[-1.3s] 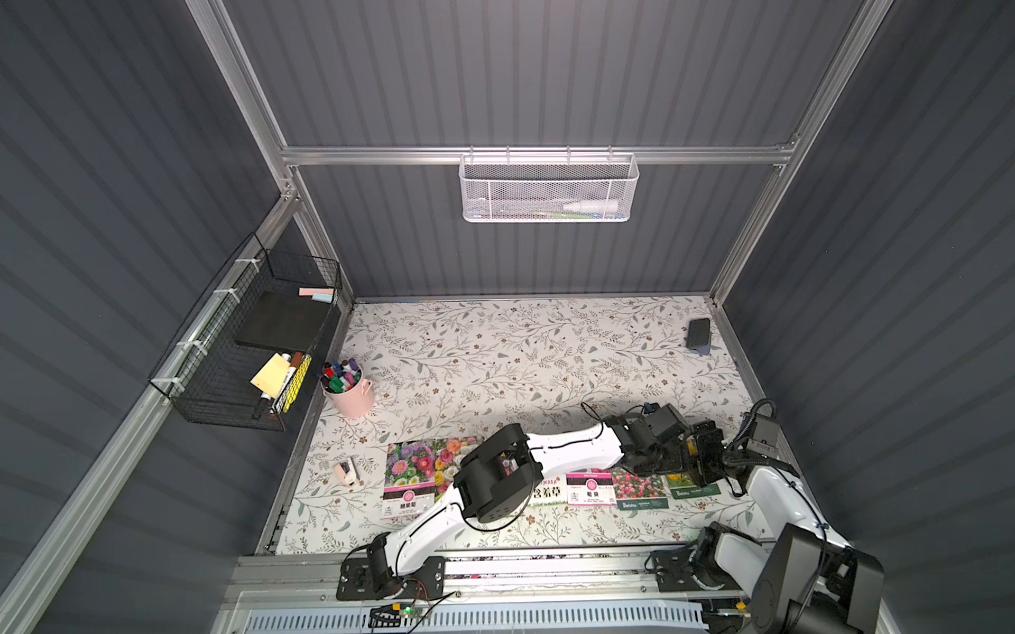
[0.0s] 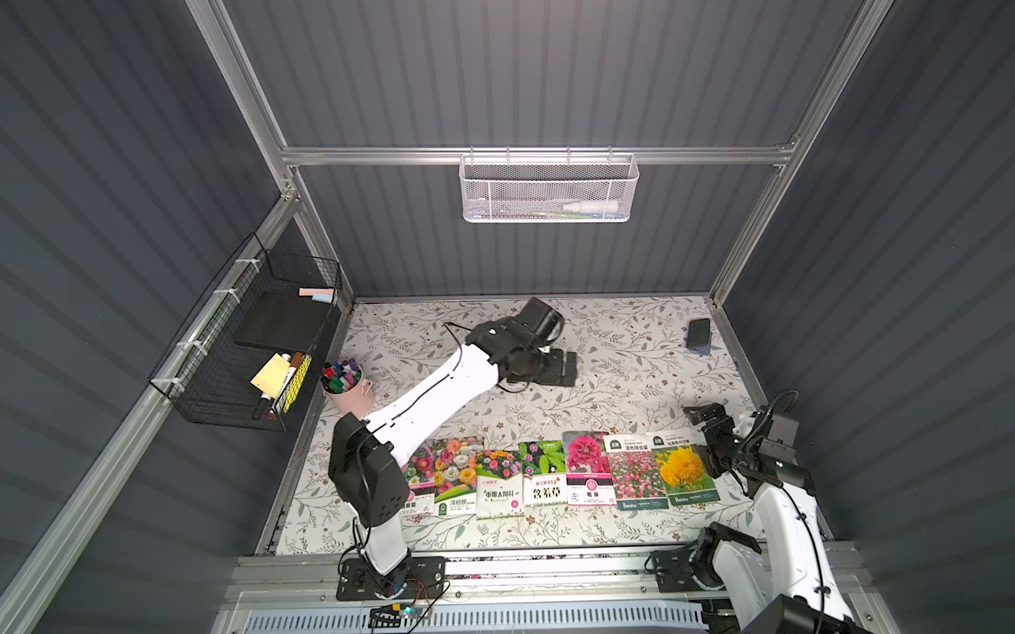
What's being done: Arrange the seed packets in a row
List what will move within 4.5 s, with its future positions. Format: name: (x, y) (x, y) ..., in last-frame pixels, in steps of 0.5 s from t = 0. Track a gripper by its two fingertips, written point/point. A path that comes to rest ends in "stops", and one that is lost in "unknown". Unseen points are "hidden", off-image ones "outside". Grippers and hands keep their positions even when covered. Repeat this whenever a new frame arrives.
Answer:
robot's left gripper: (532, 374)/(574, 377) (433, 390)/(473, 397) (410, 404)/(449, 402) (404, 418)/(441, 412) (400, 409)/(437, 406) stops
robot's right gripper: (685, 409)/(696, 446) (673, 392)/(700, 419) (677, 392)/(708, 416) (684, 397)/(719, 418) (687, 395)/(724, 416) (679, 387)/(716, 402) (661, 382)/(697, 391) (650, 374)/(686, 377) stops

